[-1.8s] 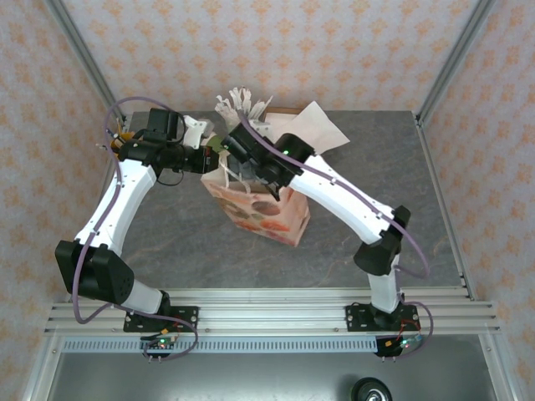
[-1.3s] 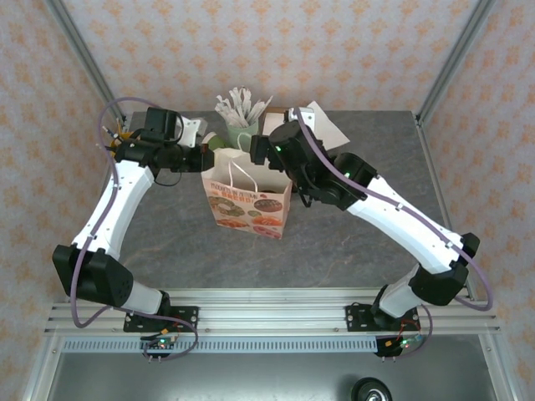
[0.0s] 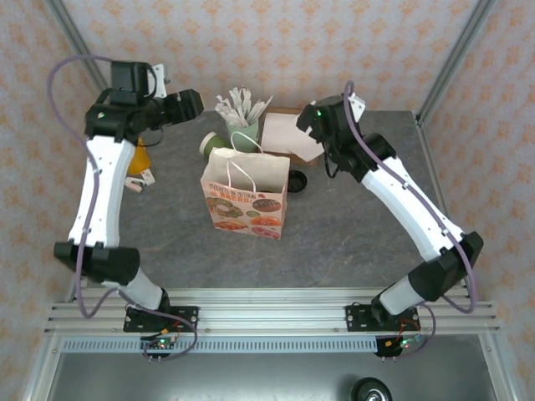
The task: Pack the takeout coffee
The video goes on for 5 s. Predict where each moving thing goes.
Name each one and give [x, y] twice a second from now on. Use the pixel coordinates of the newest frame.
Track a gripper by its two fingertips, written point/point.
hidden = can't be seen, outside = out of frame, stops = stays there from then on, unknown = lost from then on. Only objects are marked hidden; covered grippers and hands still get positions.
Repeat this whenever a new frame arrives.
paper-wrapped straw: [257, 116] [257, 116] [255, 118] [256, 119] [258, 117] [292, 108] [282, 143] [268, 170] hidden hidden hidden
white paper napkin: [311, 131] [311, 131] [311, 131] [311, 131] [311, 131] [311, 131] [311, 131] [311, 131] [311, 131] [311, 131] [302, 125]
robot's left gripper: [175, 111]/[198, 104] [187, 123]/[213, 113] [178, 129]/[206, 119] [178, 137]/[206, 127] [176, 138]/[204, 129] [178, 132]/[206, 127] [178, 137]/[206, 131] [177, 151]/[204, 145] [173, 151]/[200, 143] [171, 152]/[199, 144] [163, 151]/[193, 142]
robot's right gripper: [310, 116]/[340, 133] [262, 97]/[281, 103] [267, 106]/[271, 108] [269, 100]/[272, 101] [270, 102]/[271, 102] [314, 77]/[314, 77] [331, 148]/[331, 148] [260, 142]/[260, 142] [300, 122]/[324, 134] [324, 140]/[337, 158] [329, 140]/[329, 140]

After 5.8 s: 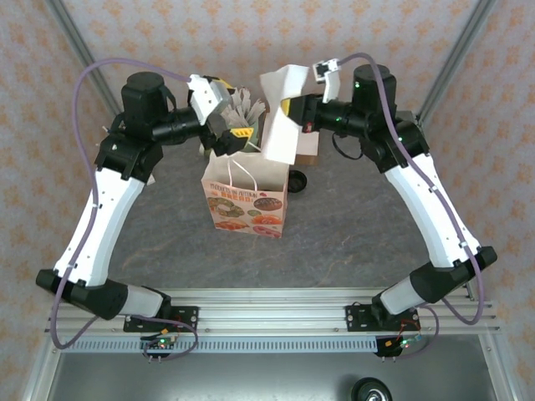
printed paper bag: [246, 192] [246, 192] [246, 192] [246, 192] [246, 192] [246, 196] [245, 206] [243, 217] [246, 203] [249, 188] [248, 188]
white paper napkin: [283, 113] [265, 131] [238, 130] [218, 121] [222, 123] [223, 132] [226, 165] [227, 203] [235, 184] [243, 165] [243, 166]
robot's left gripper: [233, 92]/[252, 128] [258, 118]/[262, 141] [238, 130]/[238, 130] [210, 112]/[211, 112] [216, 117]/[216, 118] [221, 125]/[222, 125] [247, 167]/[247, 167] [225, 194]/[225, 194] [227, 178]/[229, 199] [221, 131]/[227, 167] [185, 116]/[210, 143]
robot's right gripper: [284, 105]/[284, 105] [243, 124]/[244, 124] [257, 122]/[276, 113] [264, 163]/[286, 154] [226, 187]/[235, 172] [233, 191]/[233, 190] [237, 192]/[237, 192] [241, 192]/[241, 191] [244, 187]/[244, 187] [251, 171]/[251, 171] [248, 186]/[261, 159]

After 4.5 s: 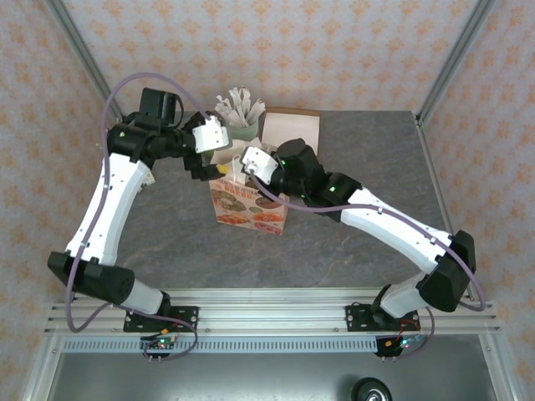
white paper napkin: [243, 165] [243, 166] [242, 169] [244, 177] [245, 177] [248, 178] stops
robot's left gripper: [221, 130]/[227, 166] [186, 116]/[211, 144] [140, 118]/[178, 125] [141, 118]/[178, 124] [128, 121]/[166, 122] [126, 124]/[164, 122] [123, 126]/[161, 123] [103, 158]/[140, 148] [136, 201]/[166, 193] [166, 192]/[194, 190] [156, 192]/[185, 187]
robot's right gripper: [251, 171]/[251, 171] [247, 187]/[260, 160] [266, 147]/[287, 128] [250, 173]/[253, 169] [260, 147]/[288, 133] [238, 153]/[268, 160] [228, 138]/[256, 150] [323, 117]/[353, 134] [376, 196]/[403, 209] [364, 189]/[391, 197] [363, 184]/[390, 192]

